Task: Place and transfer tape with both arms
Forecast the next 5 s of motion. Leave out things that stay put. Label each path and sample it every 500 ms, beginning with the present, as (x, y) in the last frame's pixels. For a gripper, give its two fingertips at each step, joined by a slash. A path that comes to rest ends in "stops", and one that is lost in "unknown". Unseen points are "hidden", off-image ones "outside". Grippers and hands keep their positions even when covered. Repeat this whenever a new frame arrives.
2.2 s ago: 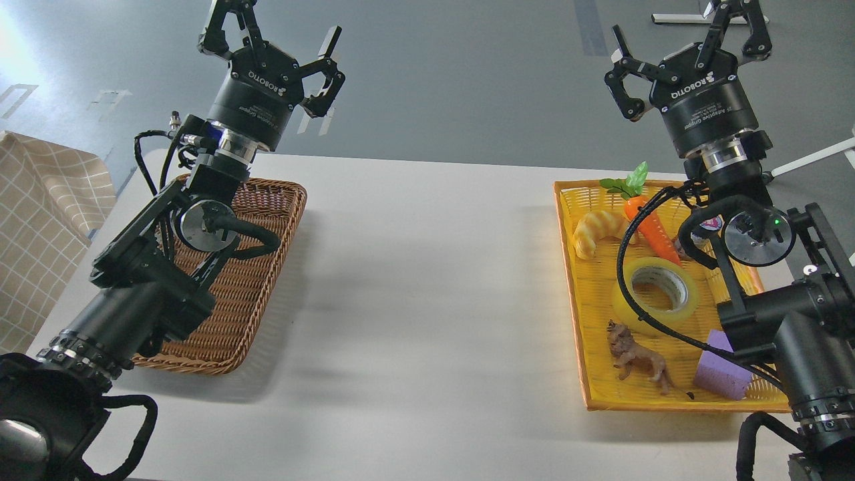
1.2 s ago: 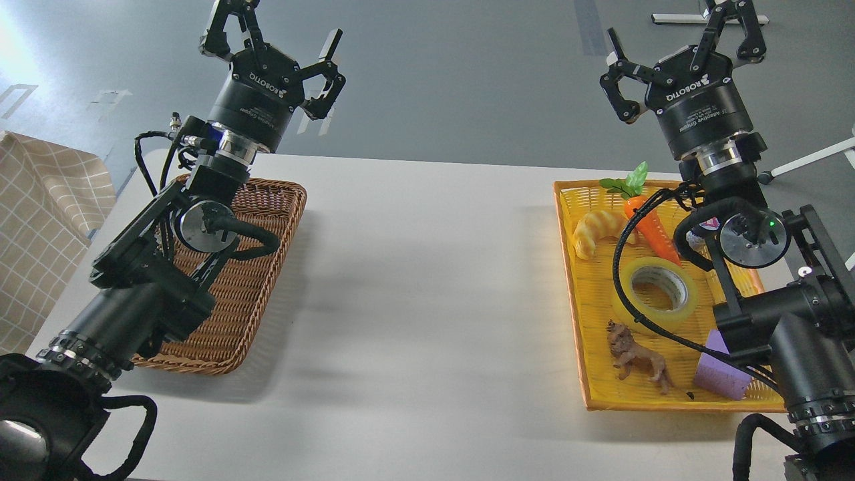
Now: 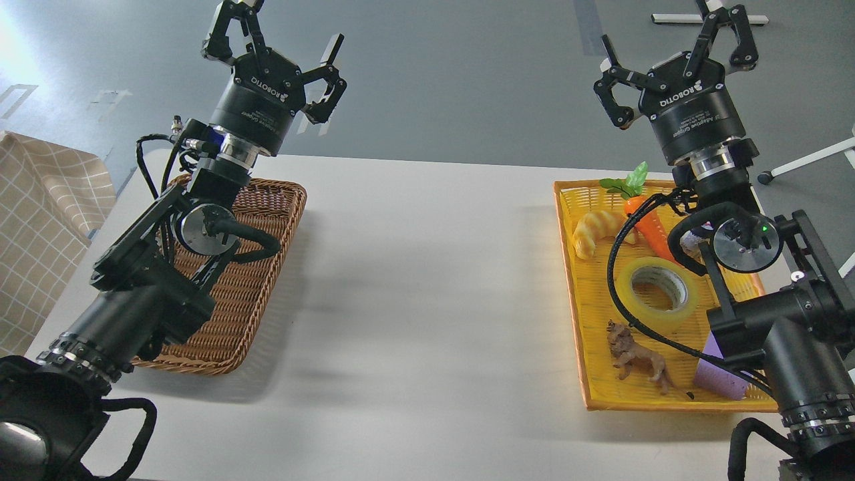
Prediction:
yellow tape roll: (655, 294) (655, 294) (655, 294) (655, 294) (655, 294) (655, 294) (655, 294) (655, 295) (651, 270) (645, 223) (567, 193)
robot's right gripper: outside/(612, 32) outside/(612, 33) (658, 25)/(599, 85) (649, 66)/(641, 126) (657, 180)/(702, 194) (674, 253)/(728, 241) (677, 289)/(729, 275) (670, 291)/(702, 284) (685, 292)/(685, 292) (681, 219)/(681, 219) (578, 170)/(578, 170)

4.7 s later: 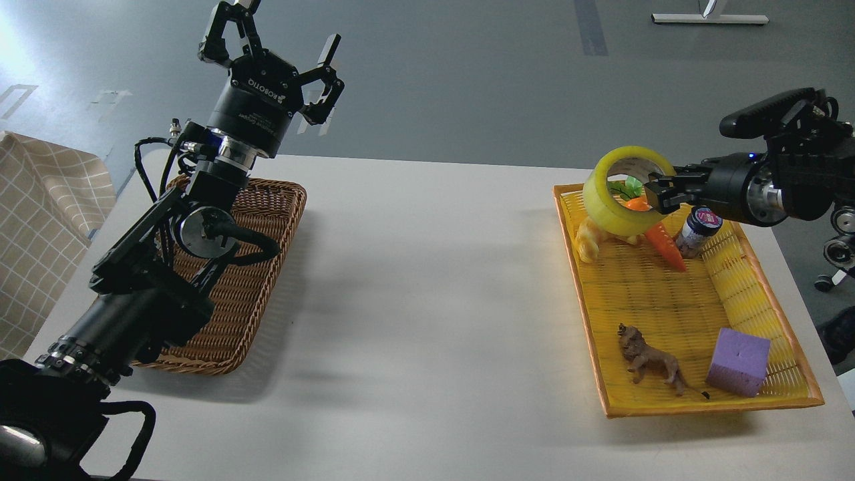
yellow tape roll: (628, 191) (509, 195) (450, 238) (440, 272) (440, 283) (441, 292) (445, 297) stops
robot's left gripper: outside/(329, 33) outside/(330, 30) outside/(331, 32) outside/(332, 33) outside/(331, 33) outside/(331, 32) outside/(333, 35) outside/(344, 40) outside/(348, 32) outside/(364, 31) (414, 57)/(396, 82)
robot's right gripper: (651, 178)/(651, 178) (528, 183)/(528, 183) (471, 228)/(471, 228) (458, 260)/(458, 260) (457, 272)/(457, 272) (438, 287)/(477, 262) (429, 254)/(473, 229) (493, 55)/(538, 70) outside outside/(698, 24) outside/(696, 46)

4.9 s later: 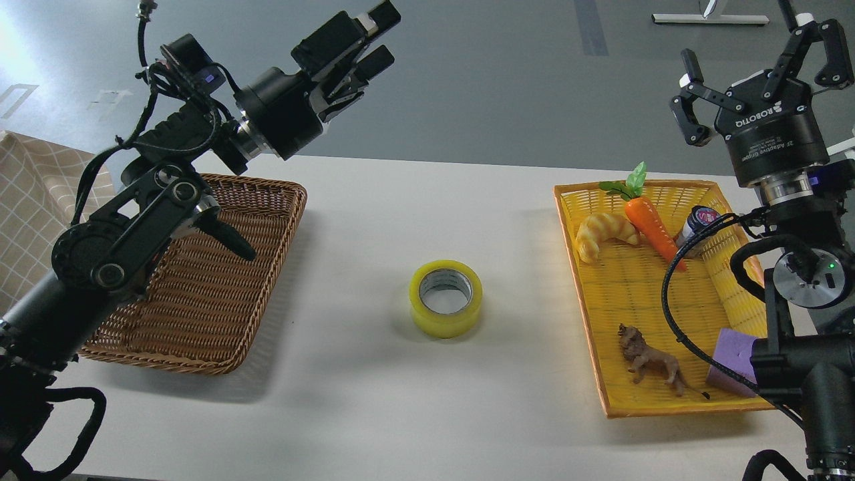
yellow tape roll: (446, 298) (446, 298) (446, 298) (446, 298) (446, 298) (445, 298) (441, 300) (446, 299) (451, 265) (390, 205) (293, 192)
robot's left gripper: (397, 20)/(390, 57) (434, 173)/(396, 156) (433, 261)/(397, 224) (434, 275)/(397, 241) (437, 285)/(403, 255) (429, 285)/(398, 259) (421, 282)/(397, 264) (415, 275)/(415, 275) (453, 245)/(453, 245) (369, 163)/(369, 163) (260, 168)/(260, 168)
robot's right gripper: outside/(695, 46) outside/(698, 46) (788, 4)/(699, 51) (788, 1)/(698, 48) (782, 5)/(693, 52) (779, 8)/(691, 54) (778, 11)/(690, 57) (778, 13)/(691, 58) (778, 15)/(692, 60) (778, 13)/(691, 59) (770, 16)/(685, 61)

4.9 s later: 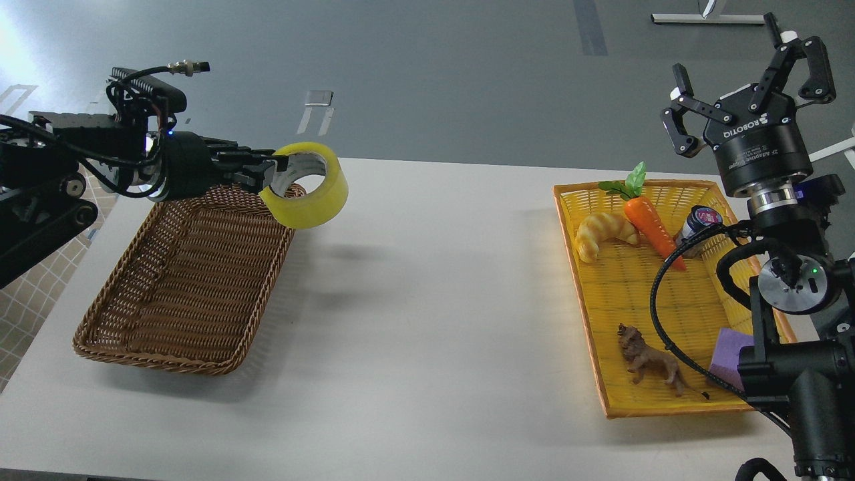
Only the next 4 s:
yellow tape roll: (303, 186) (247, 218) (205, 249) (194, 265) stops
robot's left gripper: (275, 162)/(275, 162) (213, 202)/(213, 202) (180, 230)/(180, 230) (166, 243)/(166, 243) (167, 248)/(167, 248) (182, 252)/(142, 243) (208, 56)/(180, 83) outside outside/(373, 25)
robot's right gripper: (771, 16)/(685, 61) (768, 21)/(683, 66) (767, 27)/(683, 71) (768, 27)/(684, 71) (768, 28)/(684, 72) (768, 27)/(684, 71) (771, 23)/(685, 68) outside/(696, 43) outside/(671, 45)

